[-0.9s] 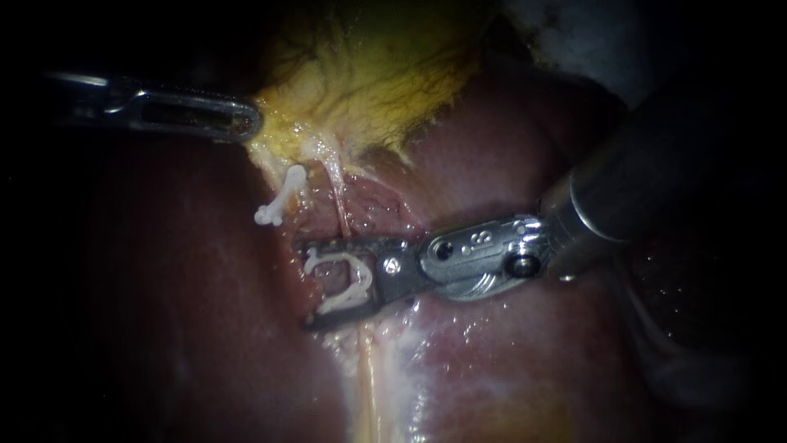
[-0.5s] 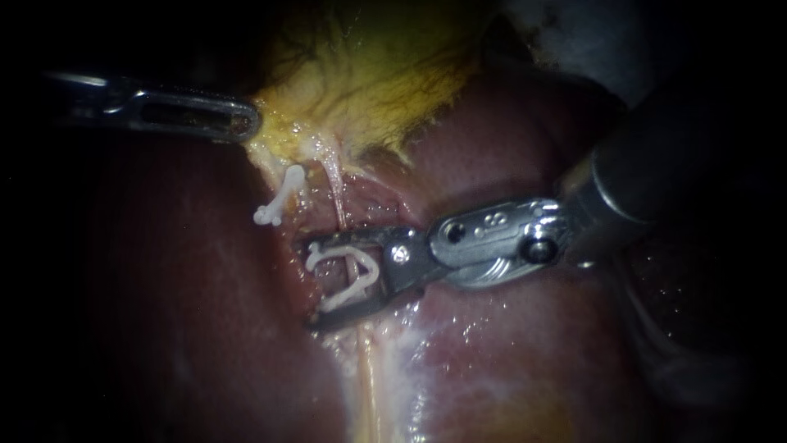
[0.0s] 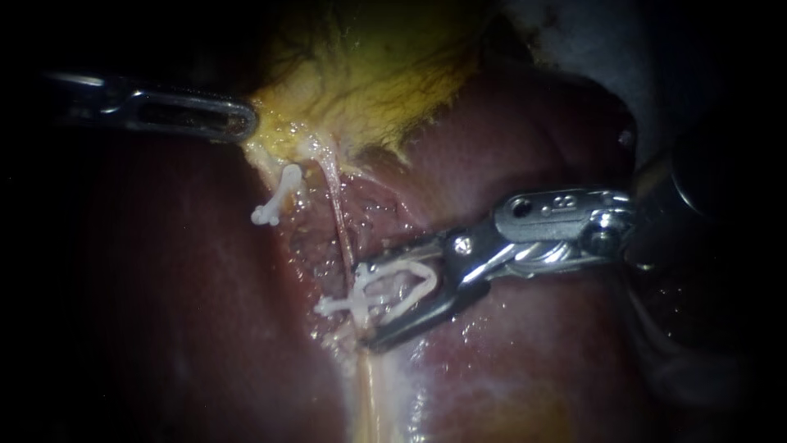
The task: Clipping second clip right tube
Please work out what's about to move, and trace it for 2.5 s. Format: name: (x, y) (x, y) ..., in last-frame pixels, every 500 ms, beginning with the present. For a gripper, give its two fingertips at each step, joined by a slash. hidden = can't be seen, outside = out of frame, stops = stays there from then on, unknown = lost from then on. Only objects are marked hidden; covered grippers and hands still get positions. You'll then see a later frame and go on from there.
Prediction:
white surgical clip: (397, 290) (381, 286) (364, 281) (350, 279) (339, 280) (333, 281)
right gripper: (358, 269)/(365, 343) (340, 269)/(346, 331) (323, 269)/(327, 319) (307, 271)/(311, 309) (294, 279)/(299, 303) (287, 284)/(291, 299)

